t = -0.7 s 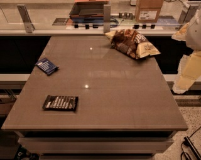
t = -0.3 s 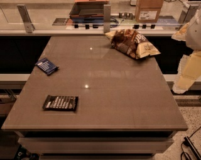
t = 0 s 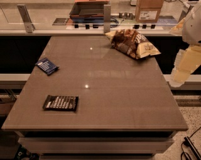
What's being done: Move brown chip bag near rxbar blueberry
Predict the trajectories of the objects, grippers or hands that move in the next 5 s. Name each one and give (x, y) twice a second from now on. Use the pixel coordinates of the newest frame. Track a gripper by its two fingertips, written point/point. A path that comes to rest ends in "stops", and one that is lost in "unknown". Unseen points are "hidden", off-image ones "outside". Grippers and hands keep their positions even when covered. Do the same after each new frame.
robot gripper: (175, 85)/(173, 74) (165, 72)/(164, 63) (154, 59)/(154, 53) (144, 49)/(145, 44) (136, 47)/(138, 42) (128, 48)/(132, 43) (125, 50)/(130, 45) (125, 51)/(130, 46) (126, 52)/(132, 47) (127, 50)/(130, 47) (128, 49)/(130, 48)

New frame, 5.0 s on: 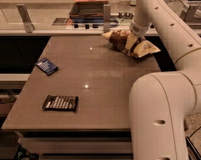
brown chip bag: (131, 43) (131, 43) (131, 43) (131, 43) (128, 36) (122, 27) (114, 23) (101, 27) (91, 30) (83, 34) (78, 41)
robot gripper: (128, 49)/(130, 48) (128, 49)/(130, 47) (128, 49)/(130, 47) (128, 48)/(130, 47) (126, 41)/(128, 40) (122, 31)/(124, 30) (115, 28)/(117, 27) (103, 32)/(105, 30) (93, 35)/(95, 34) (85, 39)/(87, 38) (78, 45)/(80, 43)

